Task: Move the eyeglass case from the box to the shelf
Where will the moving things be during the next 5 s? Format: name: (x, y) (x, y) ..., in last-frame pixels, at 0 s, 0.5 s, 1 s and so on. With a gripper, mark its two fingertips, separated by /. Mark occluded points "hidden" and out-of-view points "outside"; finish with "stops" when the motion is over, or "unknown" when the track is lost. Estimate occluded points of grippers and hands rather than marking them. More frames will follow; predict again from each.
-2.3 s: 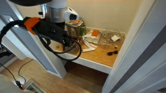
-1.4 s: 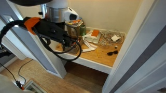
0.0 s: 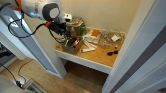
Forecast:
black eyeglass case: (72, 41) (72, 41) (72, 41) (72, 41) (72, 41) (72, 41) (72, 41) (72, 42) (72, 42) (72, 39) (77, 36)
gripper: (69, 39)/(62, 35) (69, 41)/(63, 37) (69, 41)/(64, 37) (70, 41)/(65, 37) (71, 41)/(67, 37) (73, 42)/(69, 38) (74, 43)/(70, 39) (74, 43)/(70, 40) (74, 42)/(71, 40) (74, 40)/(71, 38) (79, 37)/(76, 34)

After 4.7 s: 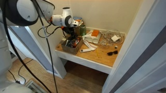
black eyeglass case: (73, 37) (82, 37) (90, 39) (93, 41) (95, 44) (98, 46) (101, 48) (101, 49) stops
gripper: (75, 38)/(72, 36) (84, 37)/(82, 34) (92, 42)/(92, 38) (92, 43)/(92, 39) (96, 47)/(98, 44) (97, 50)/(101, 47) (99, 49)/(104, 47) (99, 49)/(104, 48) (99, 50)/(105, 48) (100, 45)/(105, 42) (99, 37)/(102, 33)

